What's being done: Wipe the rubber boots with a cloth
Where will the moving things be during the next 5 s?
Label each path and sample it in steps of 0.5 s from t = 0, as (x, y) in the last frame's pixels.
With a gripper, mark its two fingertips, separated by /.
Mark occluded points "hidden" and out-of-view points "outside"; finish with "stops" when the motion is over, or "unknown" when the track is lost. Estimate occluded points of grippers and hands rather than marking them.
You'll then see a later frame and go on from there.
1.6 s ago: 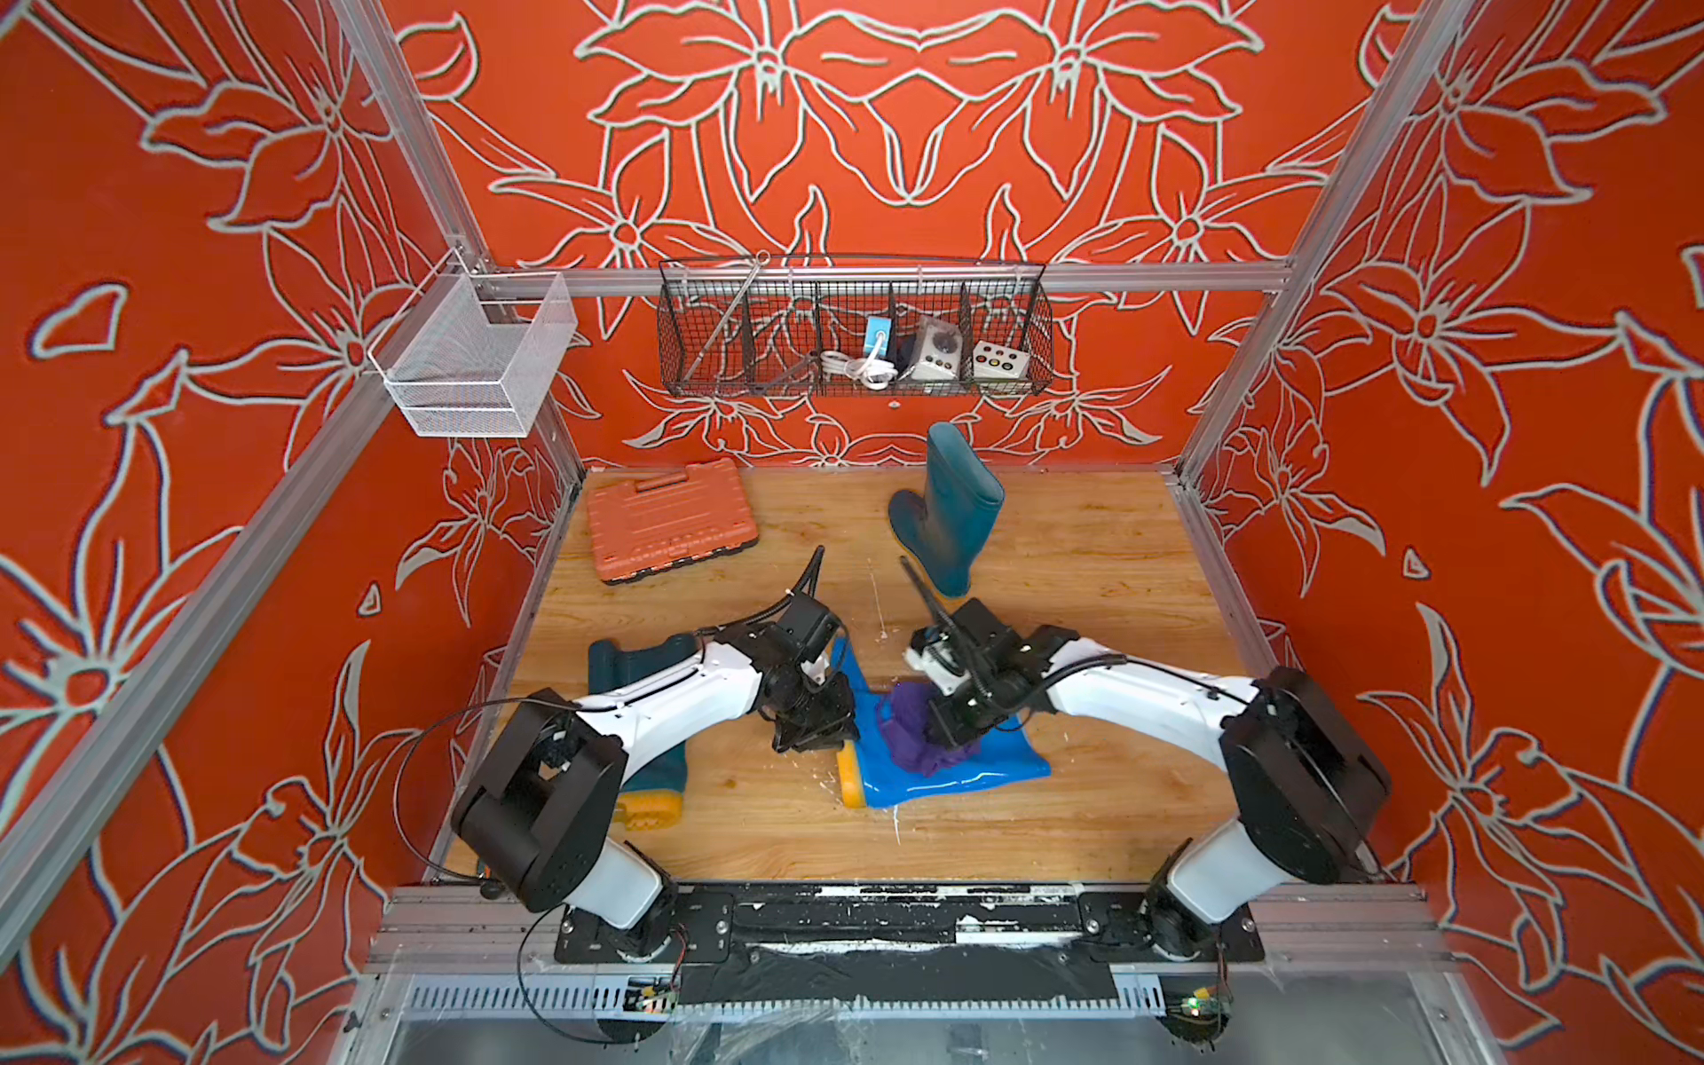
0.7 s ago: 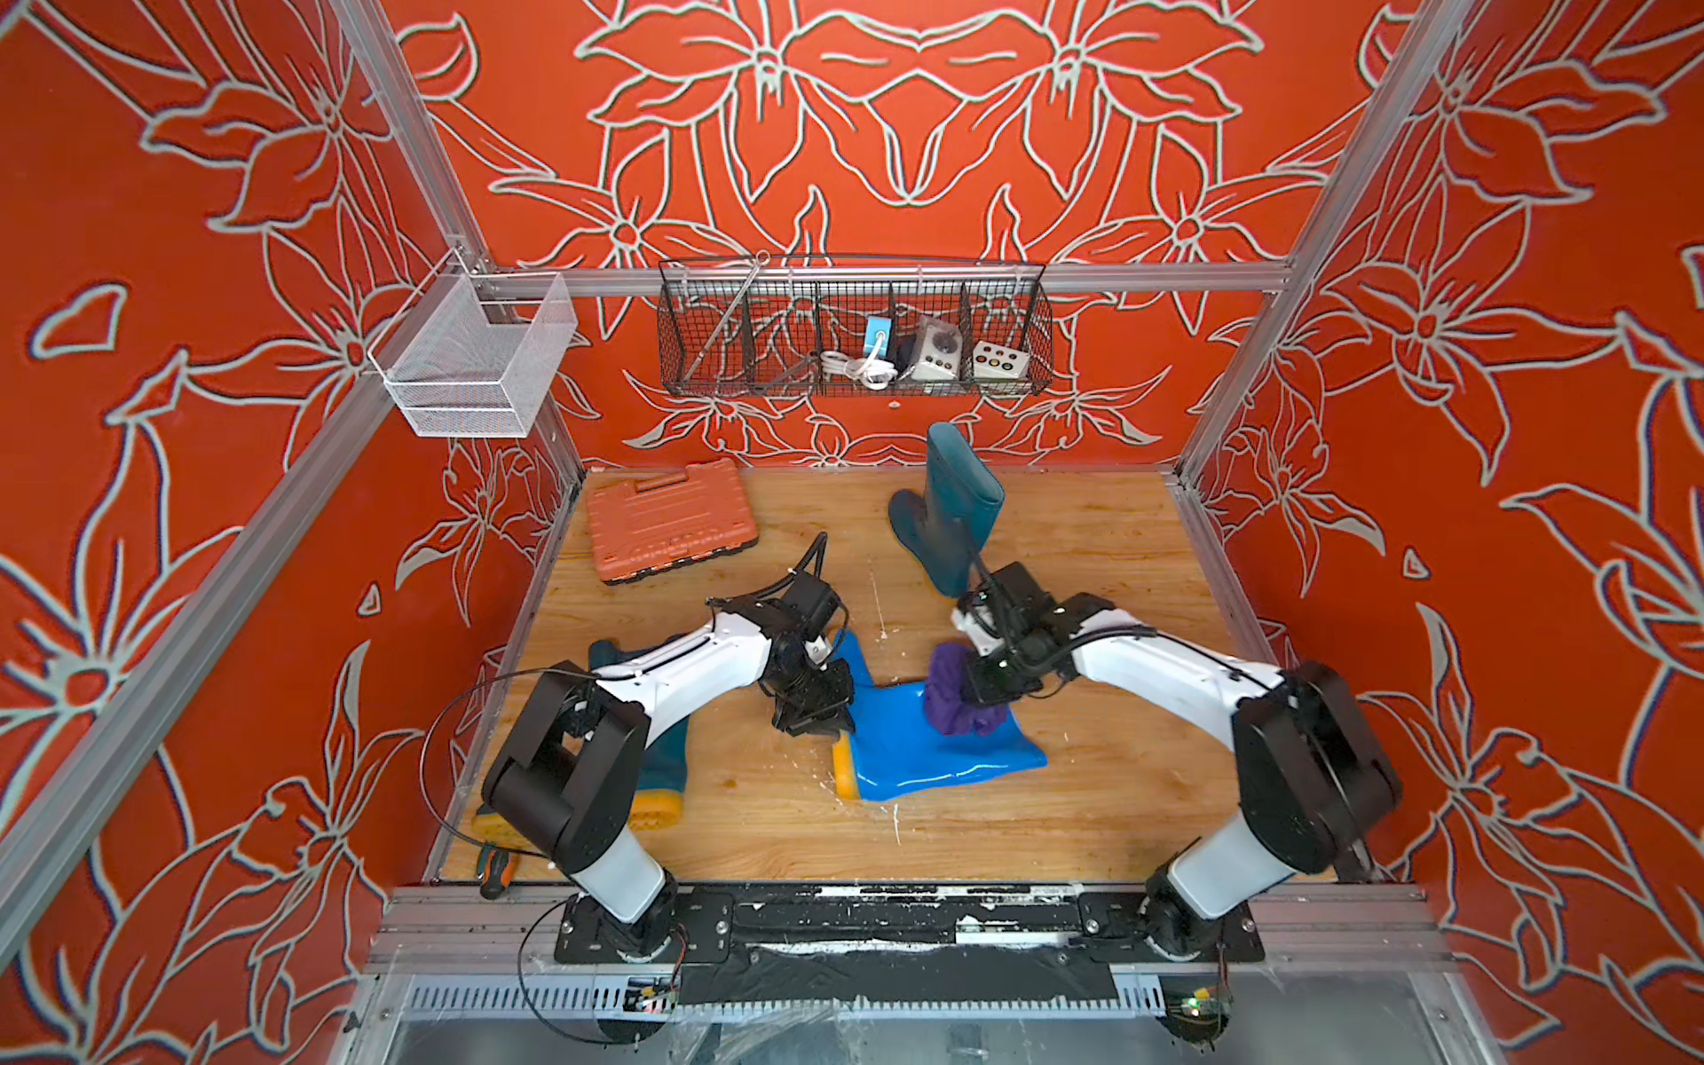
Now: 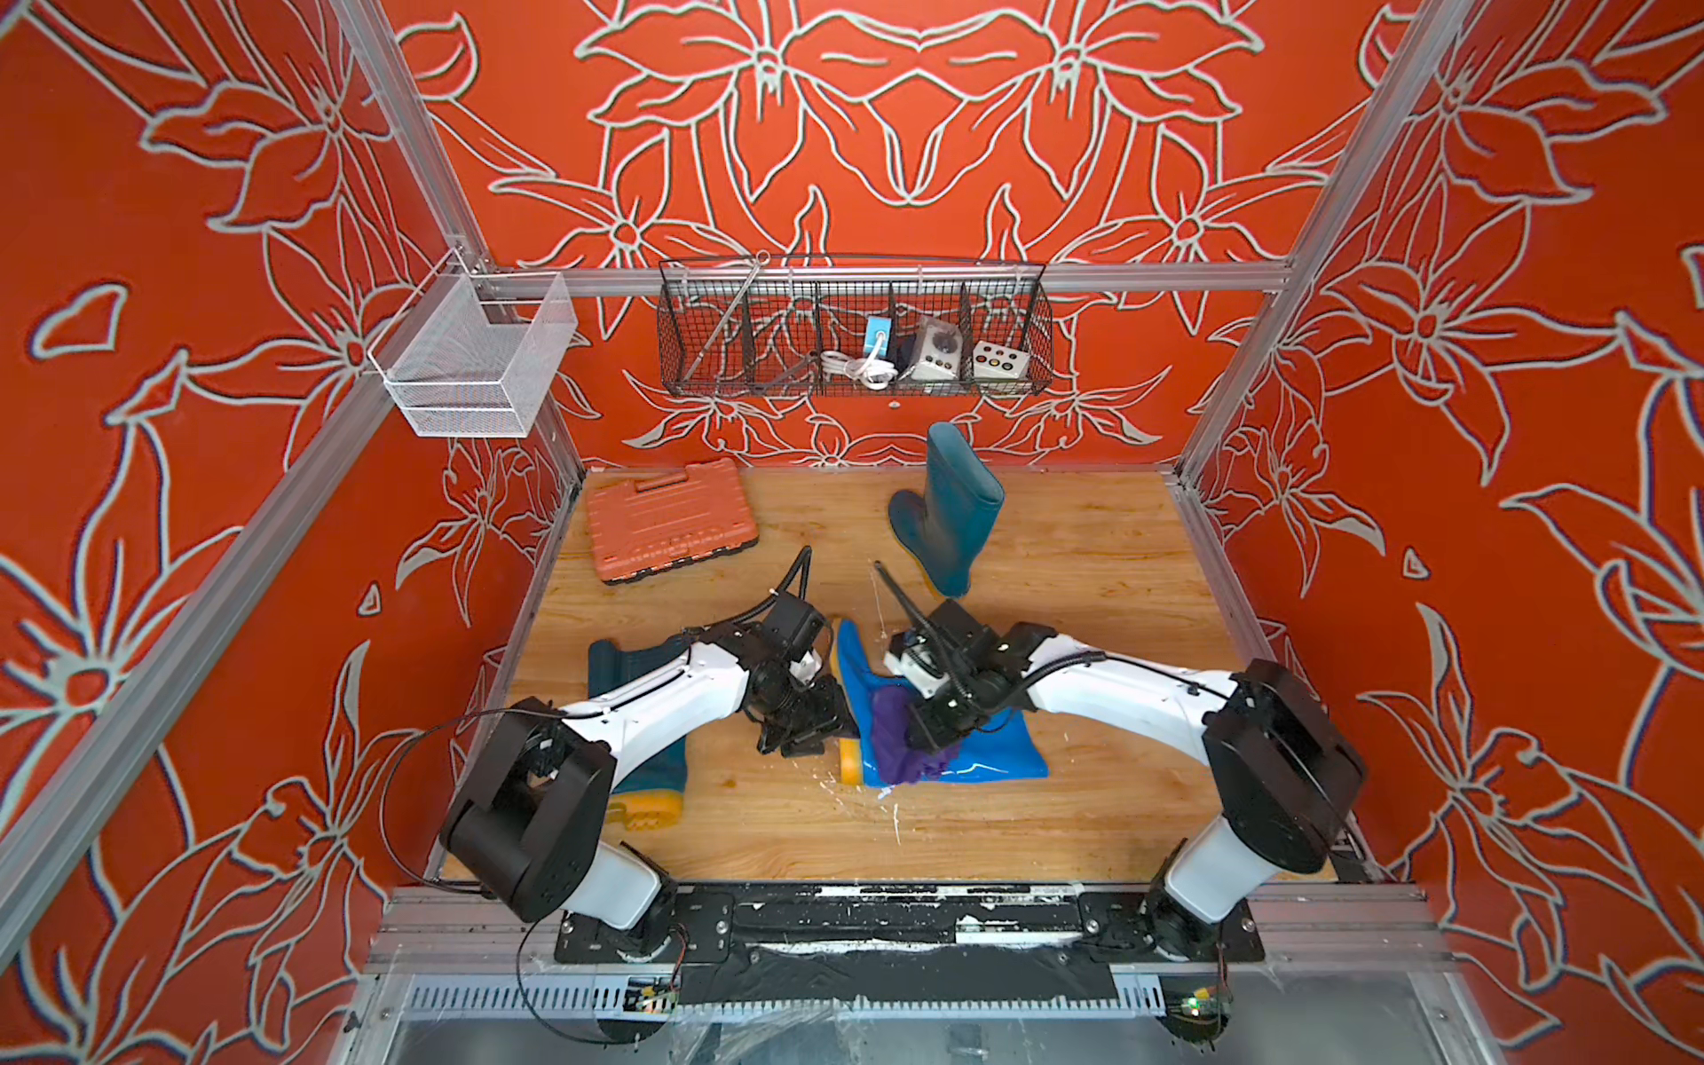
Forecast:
blue rubber boot with yellow sole: (919, 730) (921, 726) (923, 723) (923, 713) (922, 704) (923, 711) (920, 706) stops
purple cloth: (908, 735) (922, 733) (937, 731) (926, 733) (911, 732) (968, 719) (989, 717) (905, 732) (1001, 708) (1033, 708) (924, 732)
right gripper: (911, 732)/(924, 745) (925, 736)/(937, 751) (939, 740)/(951, 756) (929, 743)/(940, 759) (915, 740)/(927, 756) (970, 726)/(980, 743) (990, 720)/(1000, 738) (916, 738)/(929, 753) (1001, 724)/(1012, 743) (1033, 726)/(1042, 745) (929, 743)/(942, 759)

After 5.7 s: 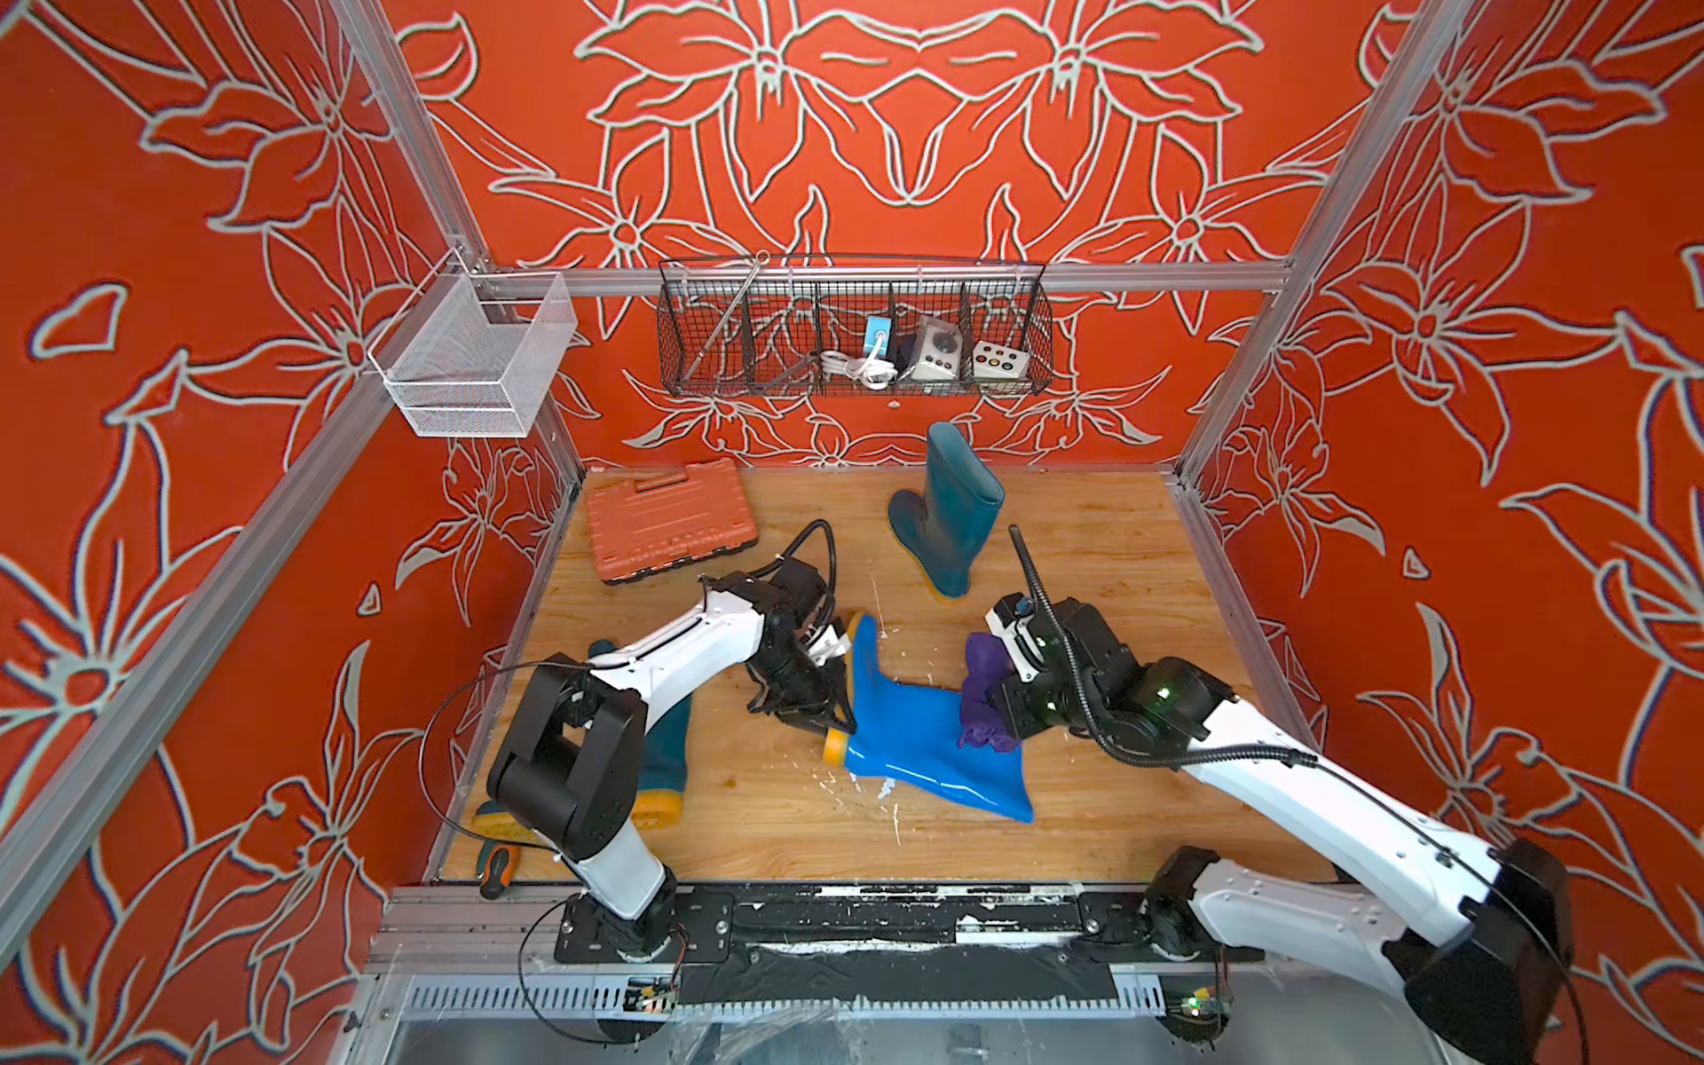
blue rubber boot with yellow sole: (921, 735) (945, 783) (952, 774) (949, 757) (946, 747) (940, 735) (937, 729) (946, 748) (949, 743) (958, 726) (964, 714)
purple cloth: (991, 690) (958, 687) (910, 674) (893, 714) (903, 662) (893, 651) (882, 666) (877, 715) (848, 729) (865, 700) (871, 677)
left gripper: (855, 722)/(833, 732) (876, 748)/(852, 759) (876, 755)/(856, 768) (874, 756)/(857, 769) (873, 754)/(857, 767) (869, 745)/(852, 760) (866, 738)/(847, 753) (859, 739)/(841, 756) (820, 743)/(807, 765) (809, 745)/(799, 769) (833, 734)/(818, 762)
right gripper: (993, 700)/(1004, 716) (958, 690)/(972, 706) (908, 674)/(923, 688) (891, 716)/(907, 729) (896, 663)/(912, 674) (888, 652)/(904, 663) (880, 669)/(896, 680) (878, 717)/(894, 730) (852, 727)/(868, 741) (861, 694)/(877, 706) (869, 668)/(885, 679)

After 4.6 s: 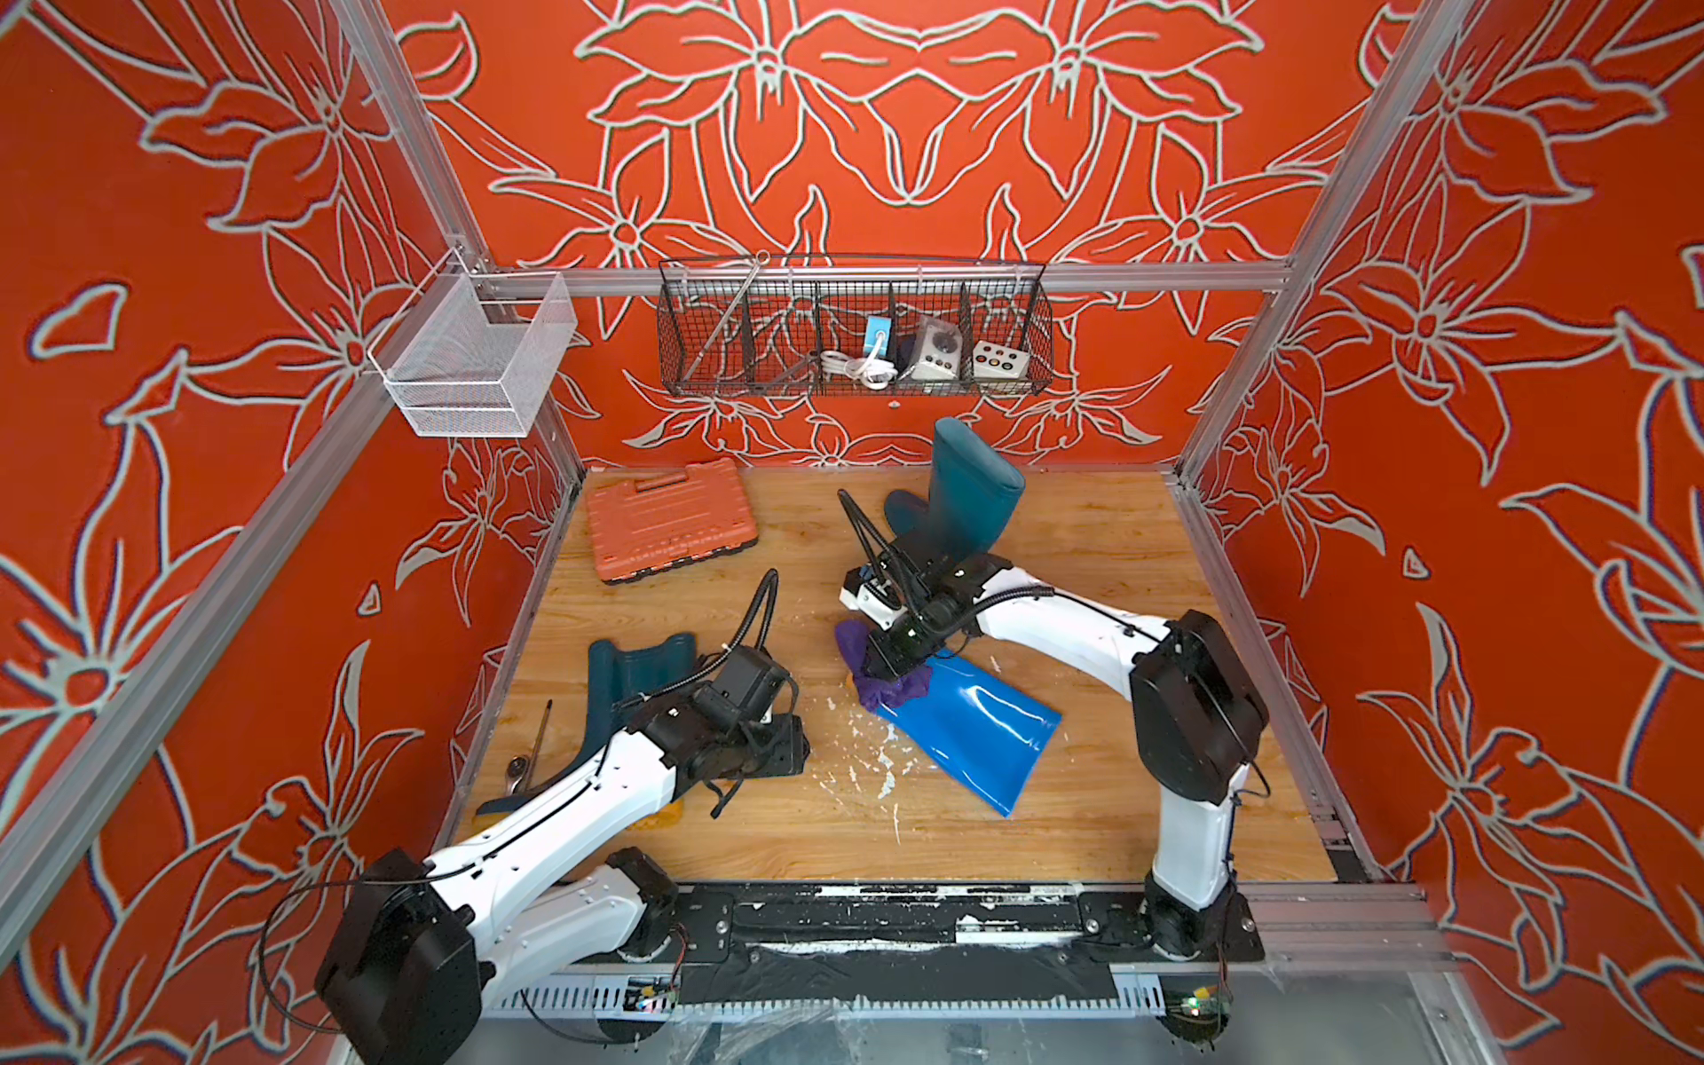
blue rubber boot with yellow sole: (964, 714) (964, 714) (964, 714) (964, 714) (968, 704) (969, 703) (969, 703) (949, 704) (933, 718) (913, 724) (910, 726)
purple cloth: (879, 663) (868, 682) (875, 651) (899, 619) (910, 631) (924, 606) (936, 602) (912, 636) (896, 631) (871, 639) (883, 644)
left gripper: (809, 745)/(799, 769) (841, 730)/(825, 759) (872, 701)/(851, 731) (885, 695)/(859, 727) (891, 676)/(865, 704) (883, 678)/(856, 709) (902, 665)/(873, 690) (883, 684)/(848, 708) (861, 712)/(832, 741) (847, 730)/(817, 762) (845, 733)/(817, 765)
right gripper: (873, 660)/(889, 671) (868, 671)/(884, 682) (875, 633)/(891, 644) (897, 603)/(913, 614) (898, 620)/(914, 631) (920, 598)/(936, 608) (928, 598)/(945, 609) (907, 631)/(923, 641) (895, 623)/(911, 634) (871, 632)/(887, 642) (885, 640)/(901, 651)

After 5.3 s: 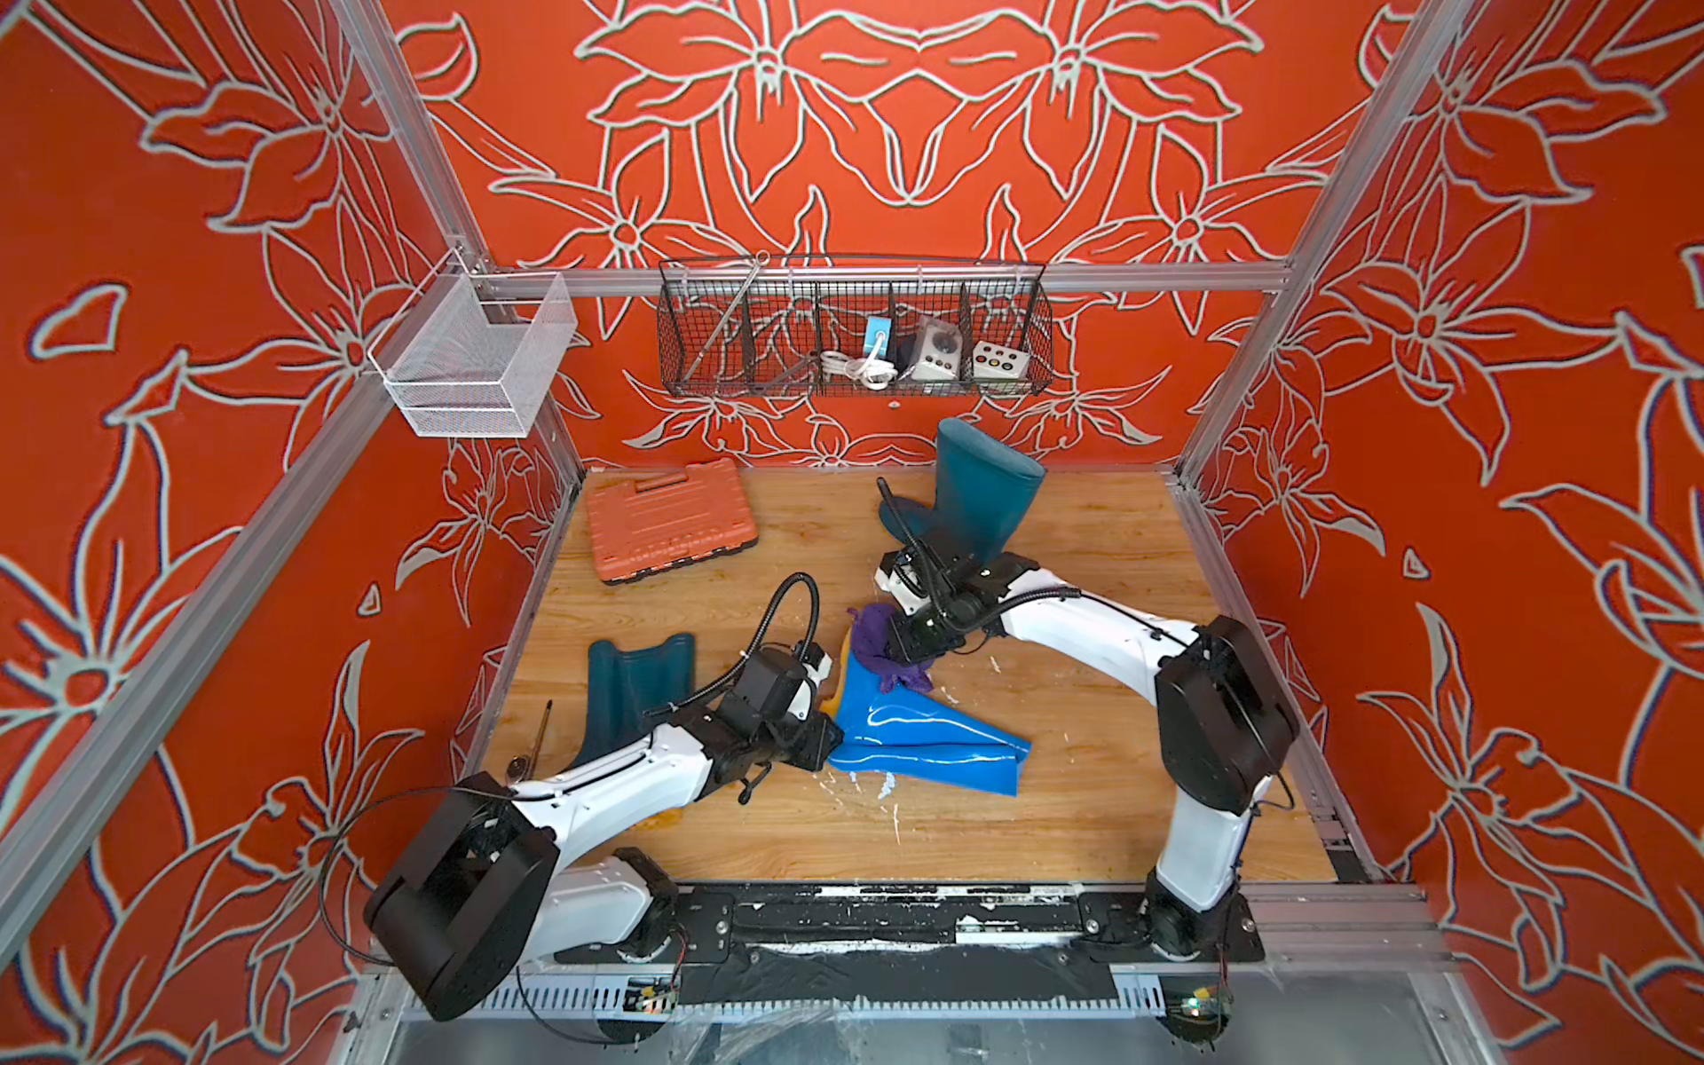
blue rubber boot with yellow sole: (908, 727) (881, 690) (892, 727) stops
purple cloth: (889, 647) (897, 682) (838, 657) (793, 698) (816, 687) (832, 685) (822, 712) (876, 692) (807, 712) (818, 706) (787, 714)
left gripper: (844, 735)/(817, 767) (817, 714)/(801, 738) (804, 719)/(786, 736) (788, 730)/(775, 748) (797, 730)/(780, 745) (804, 731)/(784, 744) (796, 734)/(779, 749) (801, 730)/(783, 743) (790, 729)/(773, 745) stops
right gripper: (892, 644)/(908, 655) (911, 684)/(926, 698) (835, 655)/(851, 668) (791, 692)/(807, 706) (809, 684)/(825, 696) (822, 684)/(838, 695) (815, 707)/(831, 720) (873, 687)/(889, 698) (802, 708)/(818, 722) (817, 703)/(833, 716) (787, 716)/(803, 729)

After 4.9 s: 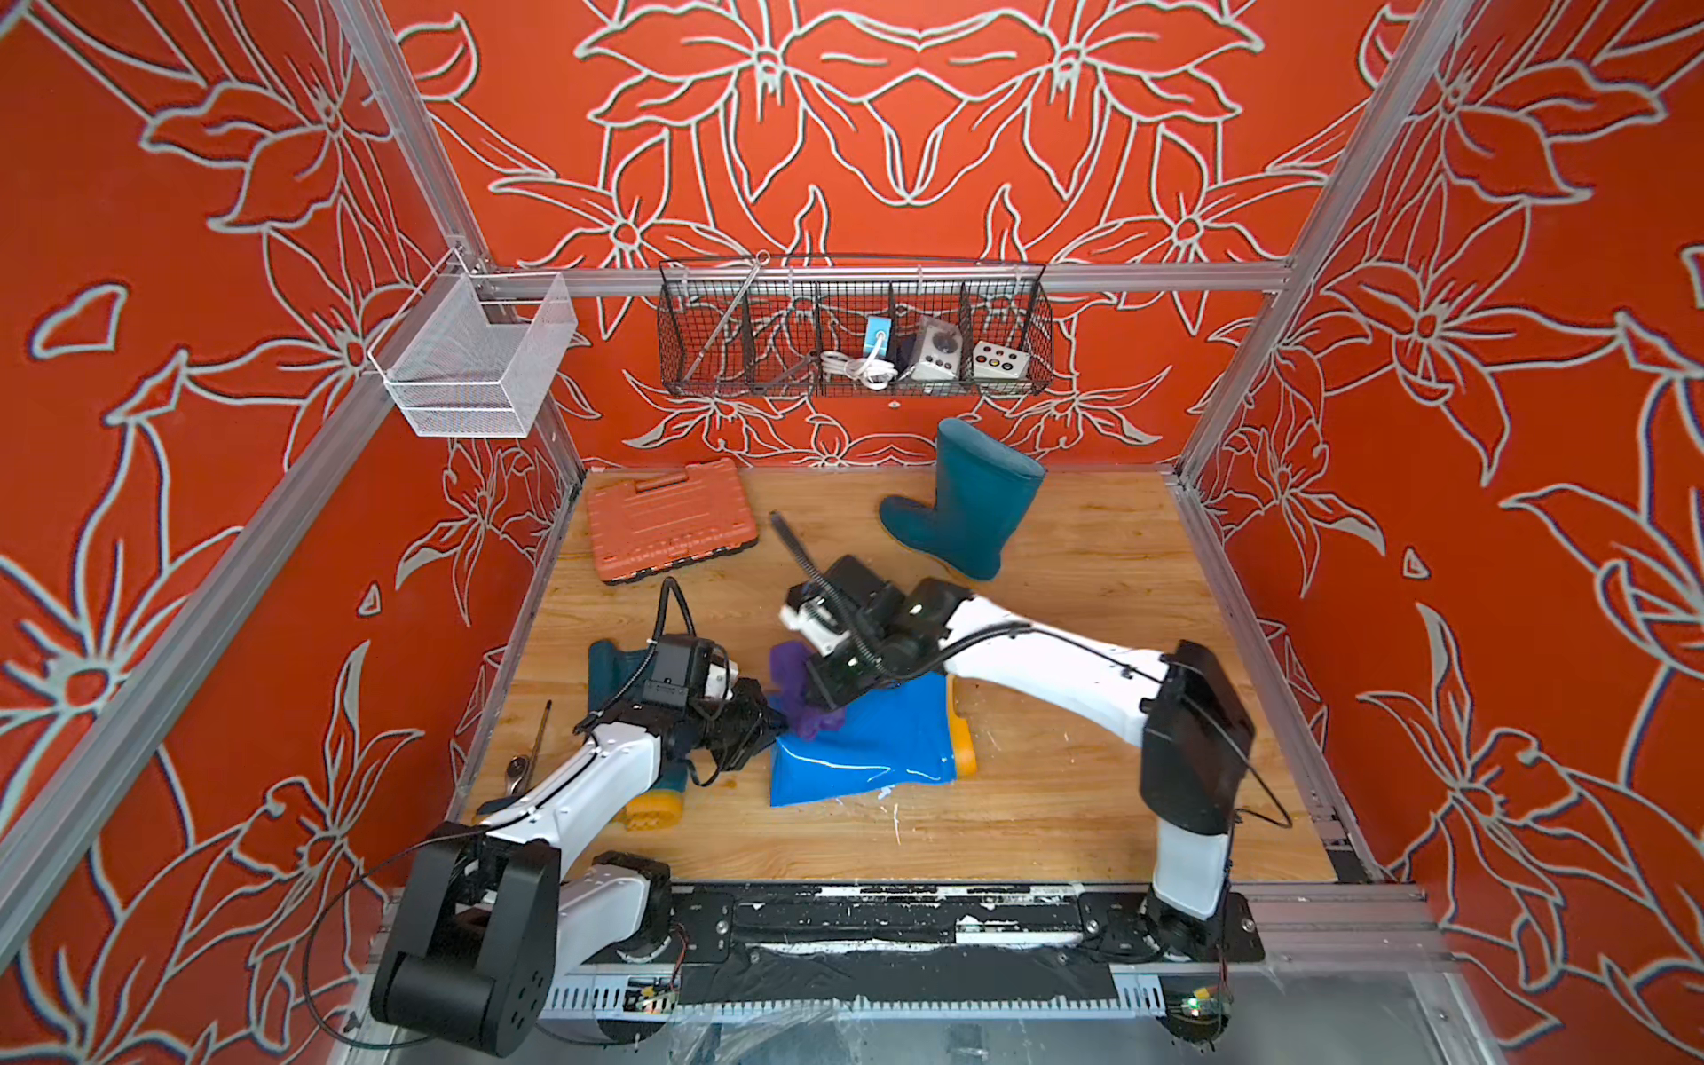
purple cloth: (801, 687) (837, 714) (900, 714) (855, 718) (911, 700) (822, 750) (836, 768) (815, 763) (831, 771) (846, 779) (856, 776)
right gripper: (809, 690)/(825, 703) (837, 714)/(853, 727) (900, 711)/(916, 724) (859, 722)/(875, 736) (921, 700)/(937, 714) (832, 758)/(848, 774) (843, 774)/(859, 790) (823, 774)/(839, 790) (839, 784)/(855, 800) (854, 794)/(870, 810) (868, 792)/(884, 808)

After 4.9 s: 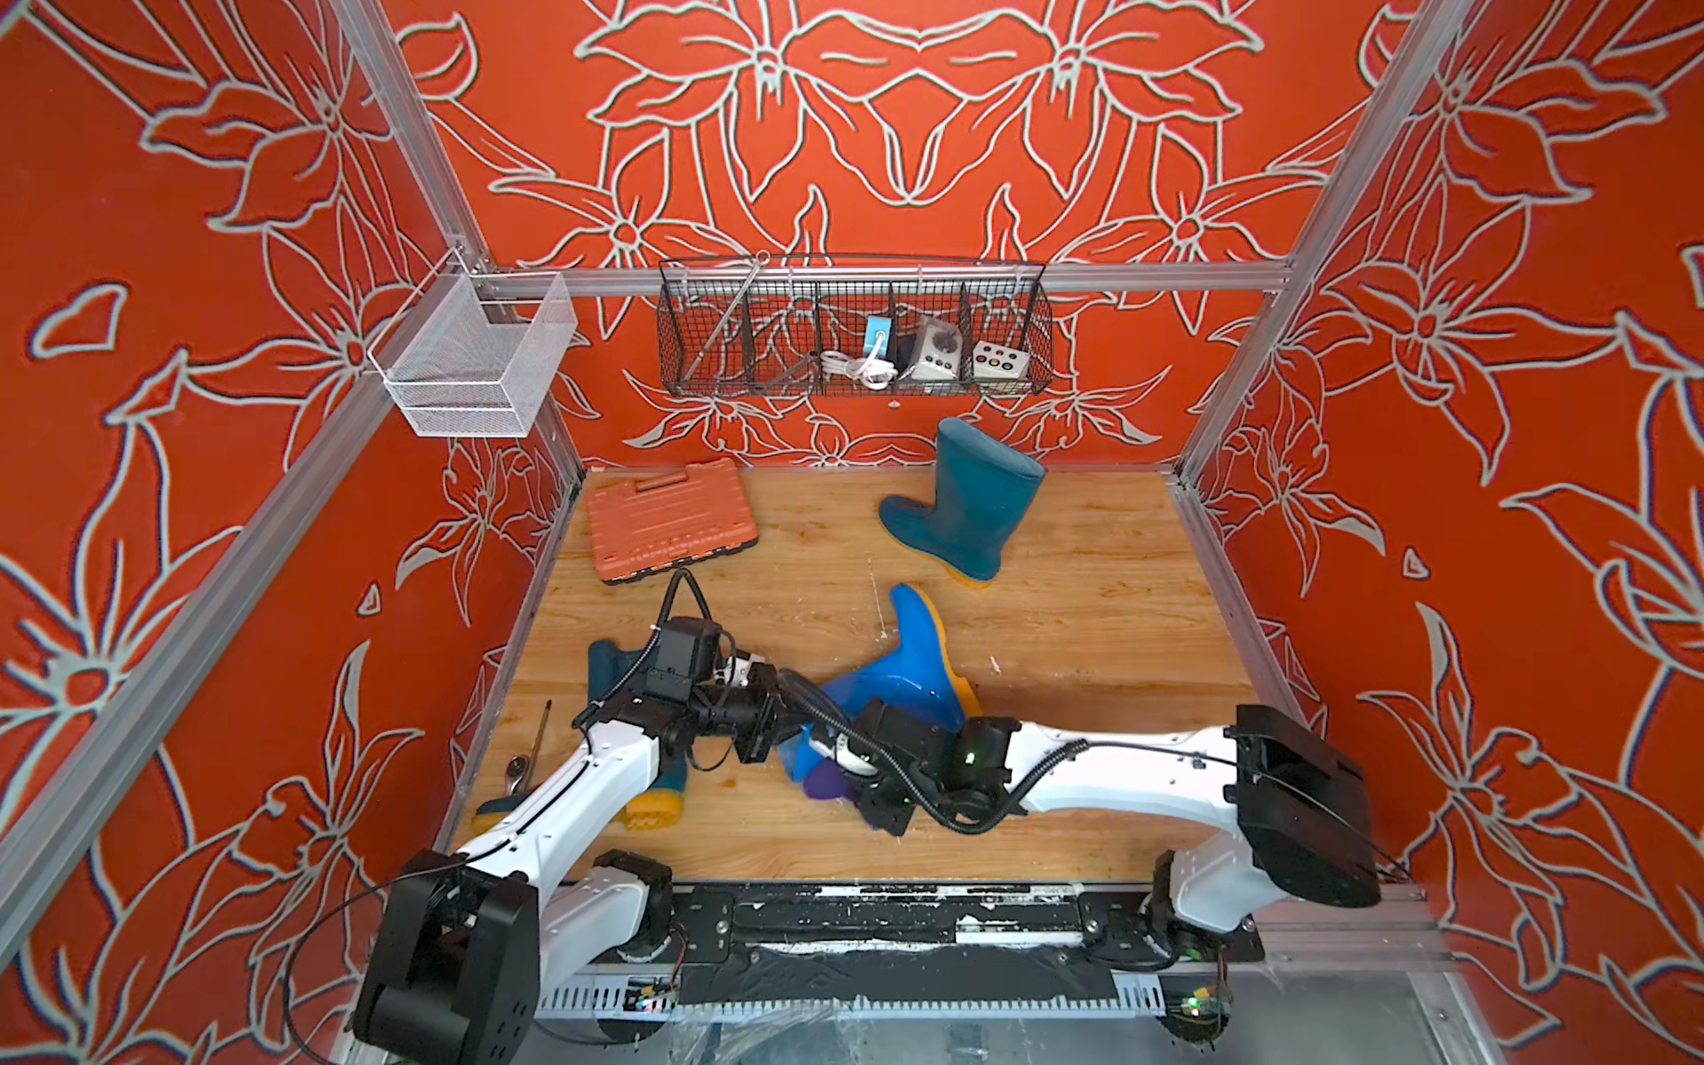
blue rubber boot with yellow sole: (884, 700) (876, 704) (873, 713) (872, 725) (871, 738) (869, 745) (868, 749) (866, 753) (858, 741) stops
purple cloth: (841, 780) (912, 761) (920, 740) (886, 717) (852, 693) (847, 697) (860, 718) (873, 739) (872, 670) (906, 709) (929, 759)
left gripper: (815, 708)/(796, 727) (826, 708)/(802, 725) (827, 717)/(801, 732) (822, 732)/(796, 744) (817, 747)/(790, 757) (810, 756)/(784, 764) (803, 760)/(777, 769) stops
right gripper: (855, 796)/(871, 812) (921, 775)/(935, 791) (927, 750)/(941, 766) (893, 721)/(907, 737) (858, 693)/(874, 709) (850, 691)/(867, 707) (861, 707)/(878, 722) (871, 724)/(890, 737) (873, 649)/(890, 662) (905, 691)/(921, 706) (926, 743)/(942, 759)

